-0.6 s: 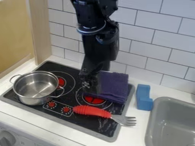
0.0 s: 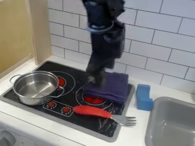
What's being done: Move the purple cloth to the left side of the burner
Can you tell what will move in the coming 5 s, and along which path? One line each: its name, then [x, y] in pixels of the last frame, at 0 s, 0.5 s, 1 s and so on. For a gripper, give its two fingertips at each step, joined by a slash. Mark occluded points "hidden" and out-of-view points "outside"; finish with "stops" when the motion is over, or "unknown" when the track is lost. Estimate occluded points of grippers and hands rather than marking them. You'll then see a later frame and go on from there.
purple cloth: [107, 86] [107, 86] [107, 86] [107, 86] [107, 86] [107, 86] [107, 86] [100, 84] [86, 80] [69, 75] [53, 70]
steel pot: [36, 87] [36, 87] [36, 87] [36, 87] [36, 87] [36, 87] [36, 87] [36, 87] [36, 88] [30, 89] [22, 91]
black robot gripper: [99, 87]/[105, 76] [103, 86]/[107, 79] [106, 86]/[108, 83] [107, 89]/[109, 86] [105, 91]/[106, 88] [102, 93]/[103, 90] [101, 93]/[103, 90] [94, 90]/[96, 87] [80, 86]/[82, 83] [62, 81]/[64, 78] [45, 76]/[48, 73]

